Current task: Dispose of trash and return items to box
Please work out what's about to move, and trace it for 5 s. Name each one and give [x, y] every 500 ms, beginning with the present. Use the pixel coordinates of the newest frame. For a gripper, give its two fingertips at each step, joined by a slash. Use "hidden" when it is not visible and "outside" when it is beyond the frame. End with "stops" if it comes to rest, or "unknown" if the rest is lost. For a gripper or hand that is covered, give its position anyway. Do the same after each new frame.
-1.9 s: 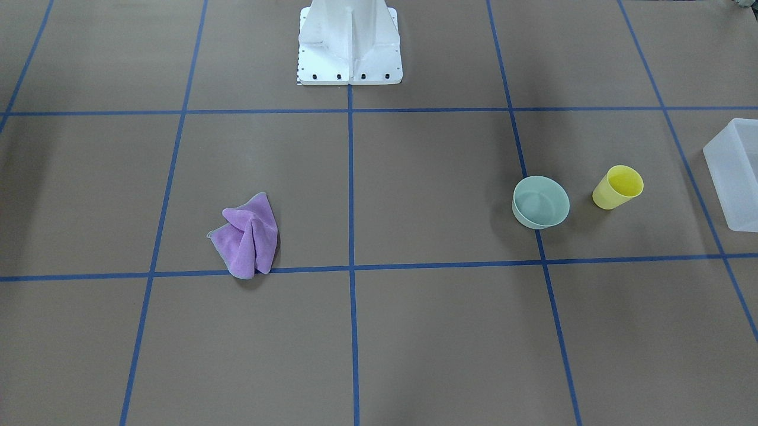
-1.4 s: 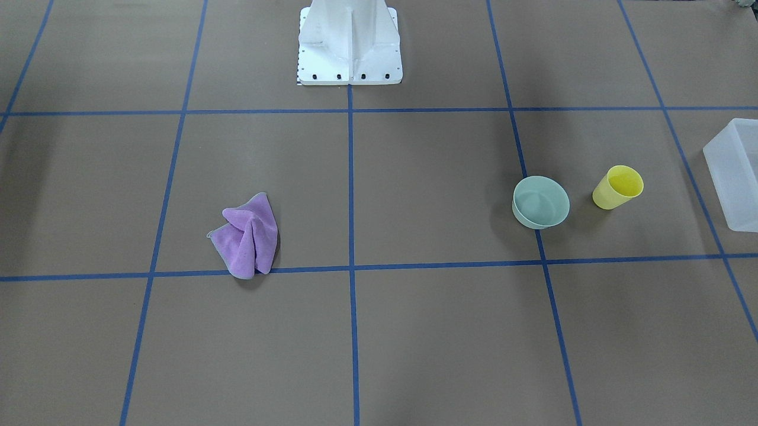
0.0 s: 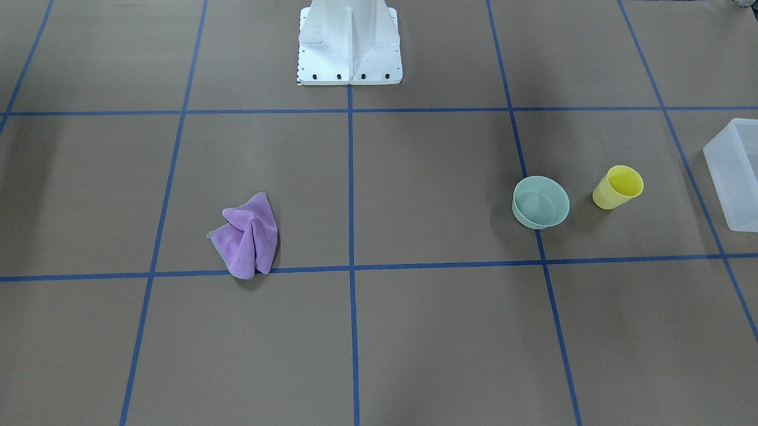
yellow cup: [617, 187] [617, 187] [617, 187] [617, 187] [617, 187] [617, 187] [629, 184] [664, 173] [699, 163] [722, 156] hidden
robot's left gripper: outside outside outside [733, 155]/[691, 157] [688, 177]/[652, 178] [659, 187]/[625, 188] [645, 187]/[618, 188] [630, 186]/[627, 186] [664, 169]/[663, 169] outside outside

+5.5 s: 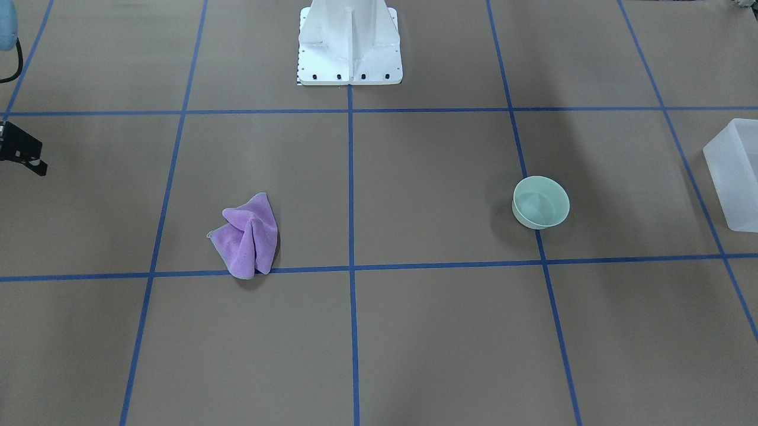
robot's left gripper: outside outside outside outside outside outside outside outside outside/[756, 145] outside outside
robot's right gripper: [45, 172]/outside [85, 175]/[31, 182] [100, 178]/[47, 184] [103, 177]/[49, 183] [106, 177]/[53, 183] [107, 176]/[54, 182] [110, 176]/[57, 182] [113, 176]/[60, 182] [116, 176]/[63, 183] [164, 193]/[113, 201] [224, 212]/[180, 219]

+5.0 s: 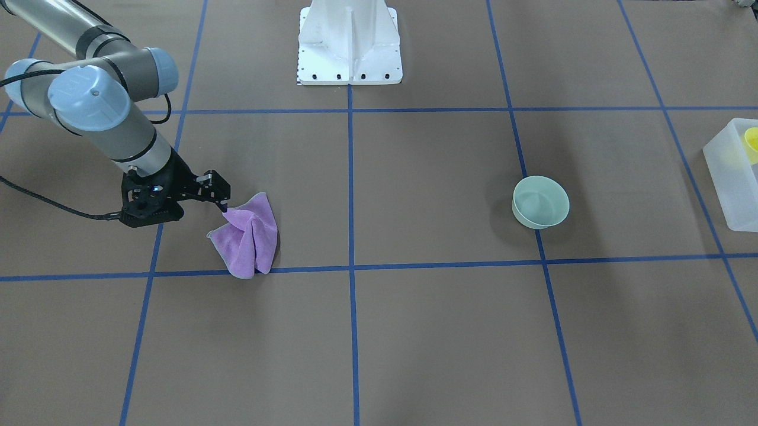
purple cloth: [246, 237] [246, 237] [246, 237] [246, 239] [204, 227] [118, 199] [36, 173] hidden hidden hidden hidden
robot's left gripper: outside outside outside outside outside outside outside/[728, 197] [726, 211]/[685, 220] [721, 218]/[680, 228] [718, 226]/[677, 235] [707, 244]/[667, 252]
robot's right gripper: [224, 212]/[180, 219] [258, 214]/[214, 222] [275, 216]/[233, 222] [263, 223]/[245, 226] [246, 233]/[244, 233] [181, 210]/[179, 210] [21, 151]/[18, 151] outside outside outside outside

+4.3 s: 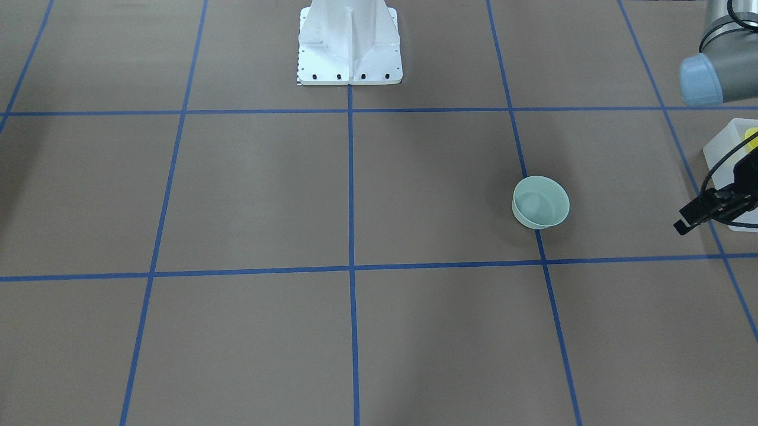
pale green bowl: [540, 202] [540, 202] [540, 202] [540, 202] [540, 202] [540, 202] [544, 199] [554, 188] [606, 181] [675, 179] hidden
robot's left gripper: [720, 220]/[679, 230] [715, 241]/[674, 250] [687, 243]/[647, 251] [648, 238]/[610, 244] [607, 213]/[569, 217] [577, 204]/[540, 208] [571, 202]/[549, 204] [556, 190]/[556, 190] [617, 182]/[616, 182] [754, 167]/[753, 167] outside
robot's right gripper: outside outside outside outside outside outside outside outside [12, 157]/outside [83, 169]/[27, 175] [89, 170]/[33, 175]

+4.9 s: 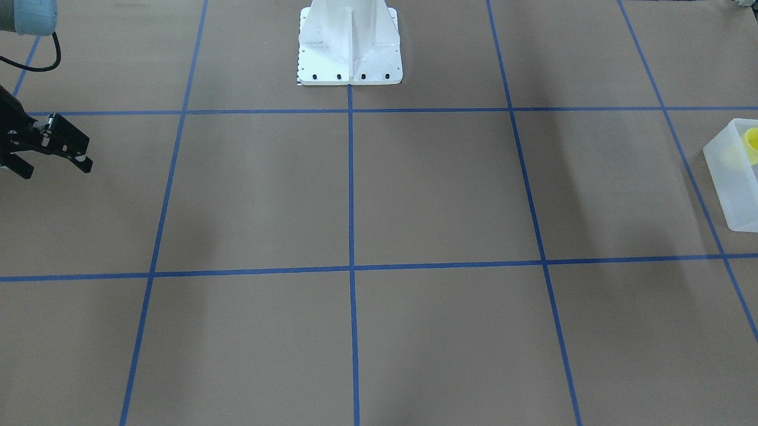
robot's right gripper: [89, 169]/[34, 175] [88, 171]/[32, 176] [87, 172]/[32, 177] [87, 172]/[32, 177] [86, 173]/[31, 178] [86, 173]/[30, 178] [85, 173]/[30, 178] [87, 173]/[31, 178] [86, 173]/[31, 178] [82, 176]/[26, 179] [59, 183]/[2, 185]

